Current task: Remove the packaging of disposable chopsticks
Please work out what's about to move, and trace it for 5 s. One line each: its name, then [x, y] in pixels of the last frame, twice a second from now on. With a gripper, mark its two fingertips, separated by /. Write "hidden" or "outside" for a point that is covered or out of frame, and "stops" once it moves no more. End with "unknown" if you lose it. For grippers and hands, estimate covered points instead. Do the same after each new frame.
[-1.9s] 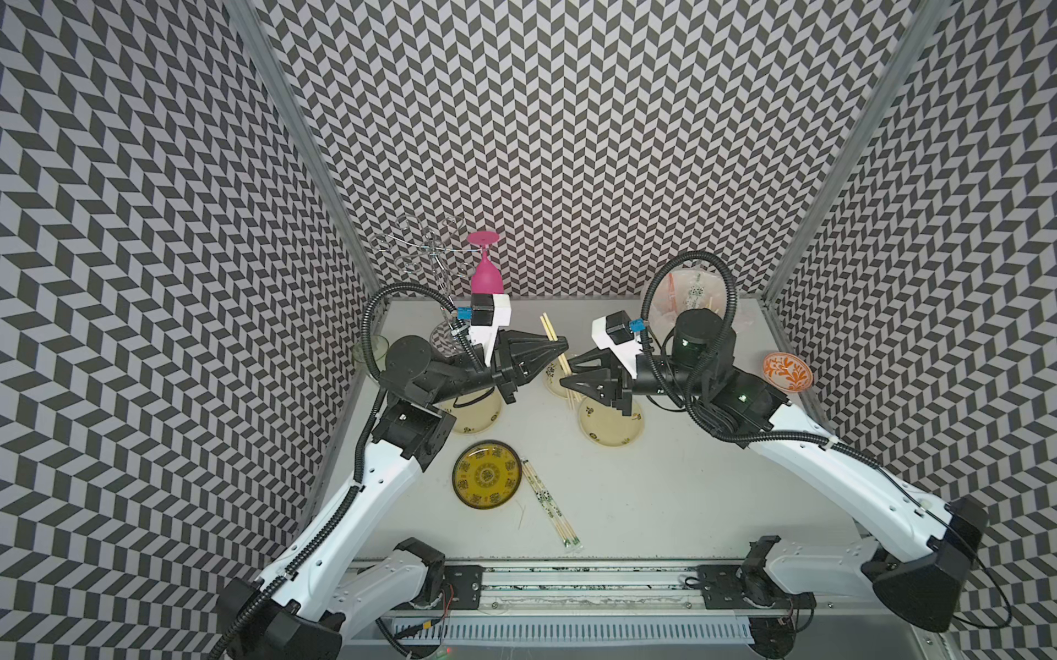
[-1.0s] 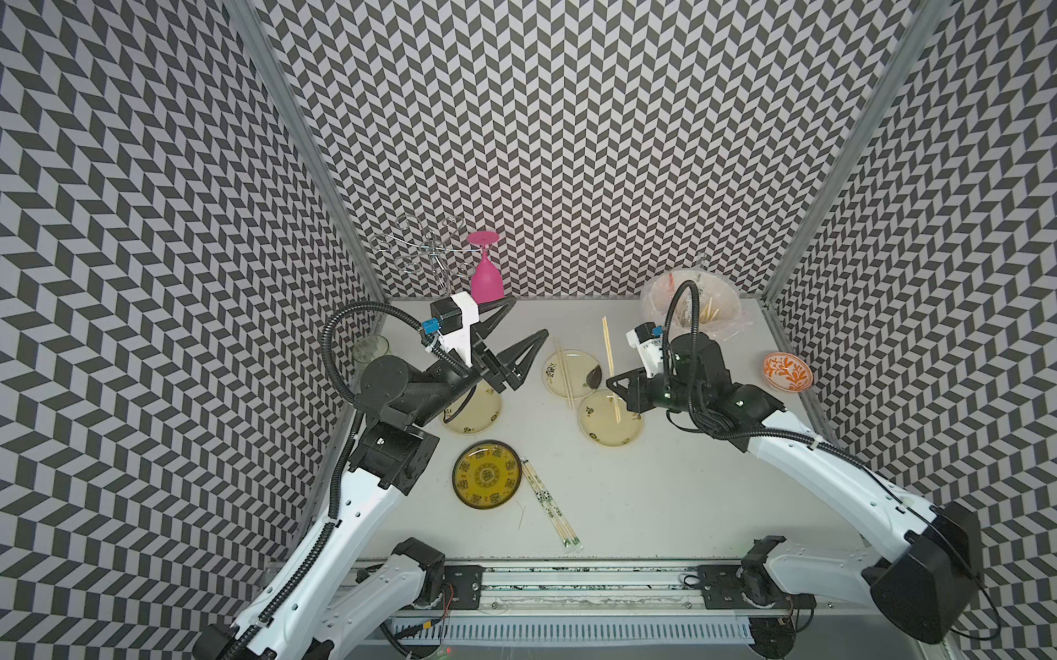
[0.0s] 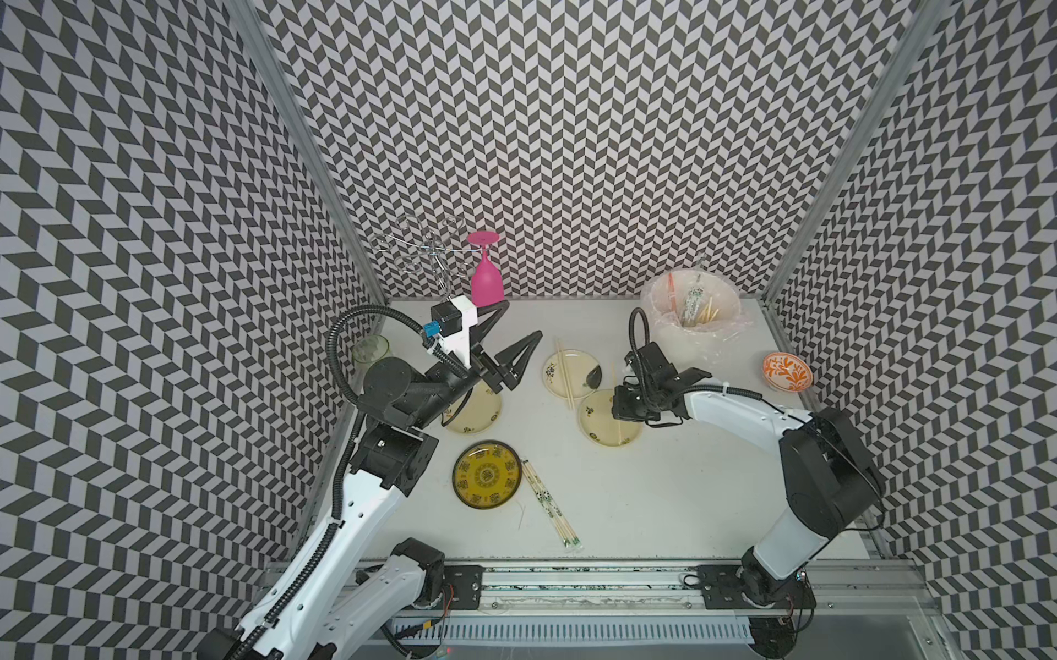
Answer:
robot's left gripper: [509, 303]/[540, 331] [509, 305]/[540, 333] [509, 305]/[540, 333] [508, 305]/[539, 334] [508, 307]/[539, 335] [508, 306]/[539, 335] [507, 306]/[538, 334] [489, 346]/[522, 365] [483, 378]/[514, 393] [523, 405]/[535, 442] [567, 501]/[557, 522]
robot's right gripper: [613, 411]/[614, 411] [614, 414]/[614, 415] [614, 422]/[615, 422] [616, 429]/[617, 429] [613, 423]/[623, 424] [612, 411]/[623, 412] [576, 401]/[583, 401] [564, 459]/[567, 459] [565, 492]/[567, 491] [586, 460]/[590, 458] [660, 418]/[664, 417]

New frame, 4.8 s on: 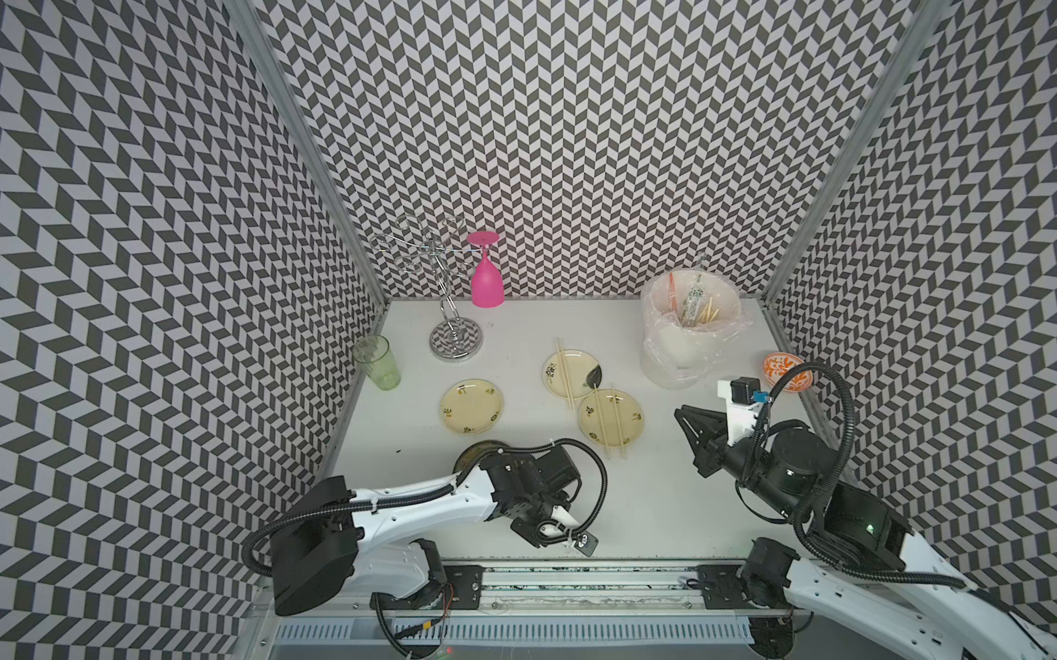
disposable wooden chopsticks: hidden hidden hidden hidden hidden hidden hidden hidden [566, 373] [572, 377] [581, 394]
clear printed chopstick wrapper: hidden hidden hidden hidden hidden hidden hidden hidden [566, 373] [572, 377] [581, 394]
dark-rimmed yellow plate: [487, 474] [487, 474] [482, 477] [468, 486] [460, 492] stops
robot's left gripper: [560, 479]/[554, 504] [565, 519]/[554, 537] [562, 527]/[554, 541] [565, 532]/[561, 537] [577, 524]/[577, 525] [585, 513]/[585, 514] [590, 448]/[589, 450] [557, 357]/[558, 358] [561, 349]/[562, 350] [565, 351]/[565, 353] [584, 361]/[584, 362]
robot's right gripper: [625, 434]/[629, 432] [674, 412]/[678, 410] [679, 414]/[683, 412] [678, 415]/[682, 413] [679, 416]/[684, 414] [679, 416]/[684, 414] [664, 410]/[668, 408] [608, 404]/[618, 389] [575, 409]/[586, 378] [571, 419]/[577, 388] [567, 403]/[568, 382]

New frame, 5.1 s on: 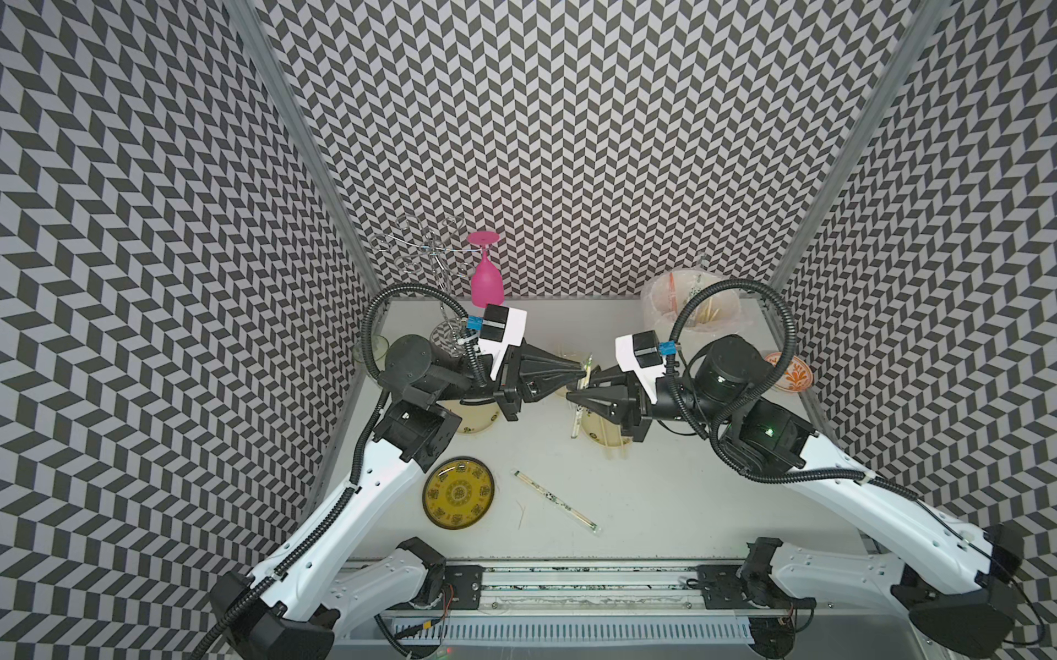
disposable wooden chopsticks: [583, 398] [594, 379] [604, 360] stops
clear printed chopstick wrapper: [583, 398] [594, 378] [606, 359] stops
robot's left gripper: [584, 367]/[584, 369] [580, 361]/[583, 415] [606, 395]/[605, 419] [606, 399]/[605, 401] stops
robot's right gripper: [566, 397]/[566, 391] [589, 364]/[589, 363] [595, 347]/[596, 346] [586, 361]/[604, 322] [623, 322]/[629, 304] [600, 329]/[606, 312] [600, 328]/[608, 304] [604, 321]/[605, 320] [607, 316]/[609, 311] stops

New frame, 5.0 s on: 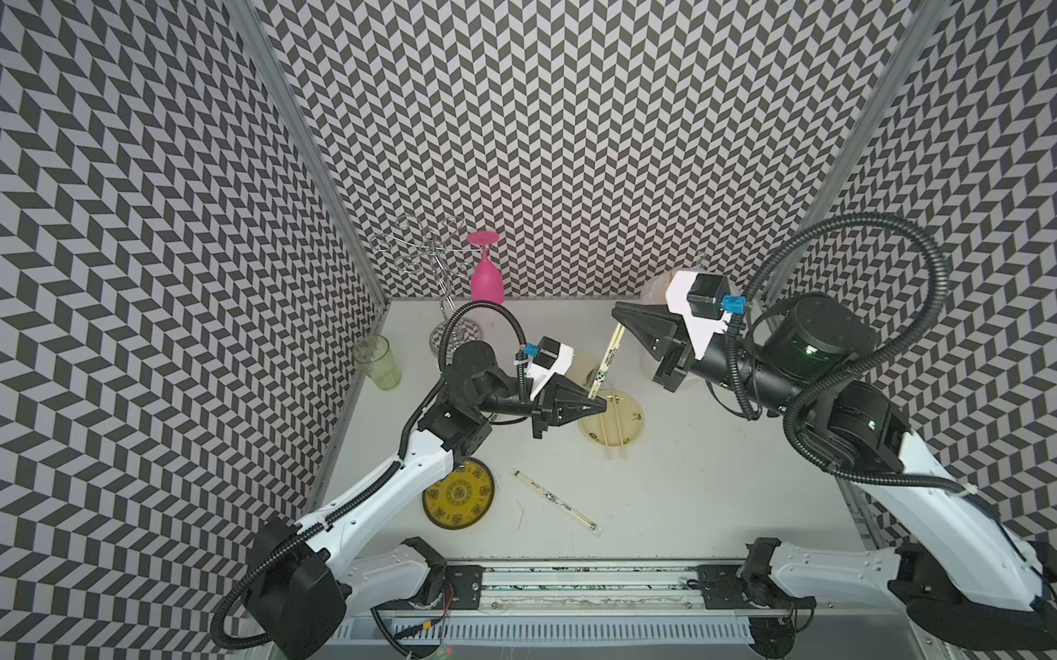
disposable wooden chopsticks: [608, 356] [606, 348] [598, 340] [586, 330] [575, 324] [565, 319] [559, 317] [573, 335] [582, 346] [580, 349] [576, 352]
clear printed chopstick wrapper: [608, 356] [596, 371] [591, 363] [583, 371] [580, 373] [580, 380] [581, 382] [601, 367] [610, 363] [597, 380] [590, 380]
robot's left gripper: [606, 404]/[606, 406] [603, 402]/[603, 404] [600, 391]/[600, 393] [595, 381]/[595, 383] [587, 375]/[587, 377] [579, 369]/[579, 371] [574, 365]/[574, 367] [587, 382]/[587, 384] [591, 392]/[591, 394] stops
robot's right gripper: [613, 311]/[613, 311] [578, 372]/[578, 372] [588, 372]/[588, 372] [578, 404]/[578, 404] [584, 402]/[584, 402] [589, 418]/[590, 418] [595, 418]/[595, 417] [598, 387]/[625, 345] [598, 368]/[624, 328] [565, 391]/[579, 362] [564, 384]/[573, 363]

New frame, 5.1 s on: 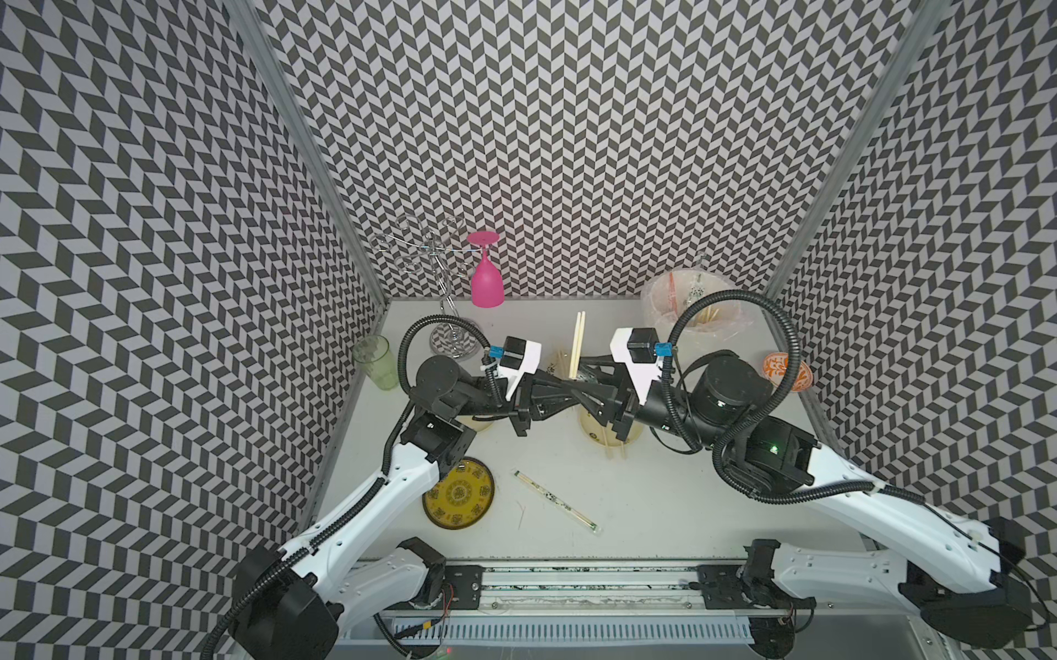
disposable wooden chopsticks: [575, 353] [600, 340] [596, 355] [571, 383] [571, 383] [565, 377] [559, 371] [558, 371] [552, 368] [525, 351] [526, 352]
robot's left gripper: [588, 393]/[588, 396] [587, 378]/[586, 412] [579, 374]/[578, 415] [578, 382]/[578, 391] [581, 388]/[581, 391] [568, 373]/[568, 375] [564, 365]/[564, 367] [565, 367]/[566, 370] [563, 366]/[564, 369] [530, 345]/[531, 347] [533, 345]/[534, 348]
robot's right gripper: [562, 383]/[570, 364] [572, 369]/[572, 368] [586, 378]/[586, 377] [571, 409]/[571, 408] [571, 409]/[572, 408] [577, 409]/[592, 377] [581, 409]/[595, 381] [577, 401]/[586, 380] [581, 394]/[581, 394] [601, 400]/[601, 400] [702, 263]/[702, 263]

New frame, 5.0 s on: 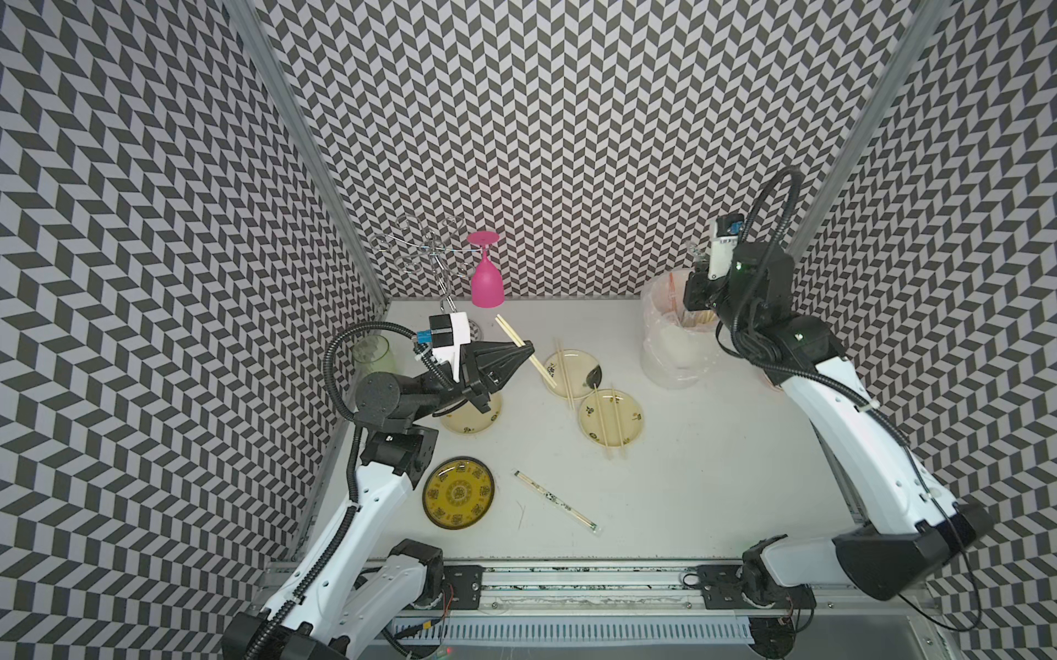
disposable wooden chopsticks: [525, 351] [533, 358] [531, 353] [529, 348] [491, 351] [465, 387] [473, 400] [478, 408] [485, 408] [498, 402] [507, 398]
robot's left gripper: [532, 345]/[533, 347] [540, 353]/[541, 355] [540, 353]/[541, 355] [533, 341]/[534, 343] [486, 339]/[487, 339] [464, 379]/[464, 378] [474, 391]/[475, 390] stops
robot's right gripper: [697, 265]/[697, 265] [701, 291]/[705, 291] [691, 281]/[721, 283] [710, 266]/[741, 270] [654, 310]/[679, 307] [619, 344]/[640, 336] [619, 350]/[641, 343] [619, 352]/[641, 345] [618, 353]/[640, 345] [597, 366]/[618, 358] [572, 379]/[593, 369]

